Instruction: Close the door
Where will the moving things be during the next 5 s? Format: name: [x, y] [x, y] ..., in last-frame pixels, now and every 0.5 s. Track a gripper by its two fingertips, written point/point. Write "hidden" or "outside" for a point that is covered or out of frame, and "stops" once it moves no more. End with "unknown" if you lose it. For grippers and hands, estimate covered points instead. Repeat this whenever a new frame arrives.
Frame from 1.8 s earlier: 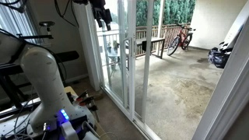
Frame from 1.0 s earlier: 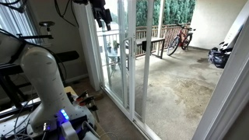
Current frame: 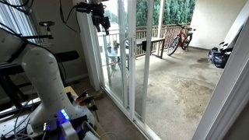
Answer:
gripper: [108, 35]/[100, 33] [114, 35]/[107, 33] [122, 35]/[115, 32] [125, 38]/[119, 33] [125, 38]/[119, 33] [126, 40]/[121, 36] [130, 41]/[124, 37] [131, 41]/[126, 37] [132, 44]/[128, 40] [133, 45]/[129, 41] [133, 45]/[129, 41]

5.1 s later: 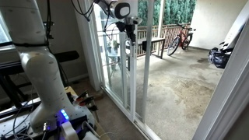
white-framed sliding glass door: [118, 54] [121, 55] [124, 56] [126, 57] [130, 59] [133, 61] [133, 61] [133, 61] [134, 61] [135, 62] [136, 63]
gripper: [133, 45]/[130, 41] [136, 46]/[133, 42] [140, 48]/[137, 43] [147, 50]/[143, 44] [154, 52]/[150, 45] [160, 52]/[154, 46] [160, 52]/[155, 46] [160, 52]/[154, 46] [159, 53]/[155, 45] [159, 53]/[155, 46] [162, 54]/[158, 47]

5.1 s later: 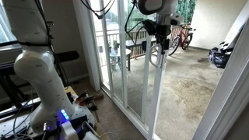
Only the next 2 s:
white-framed sliding glass door: [136, 63] [142, 64] [151, 66] [159, 66] [167, 67]
gripper: [163, 54]/[158, 47] [172, 57]/[168, 49] [187, 63]/[183, 53] [205, 71]/[202, 57] [183, 80]/[176, 67]

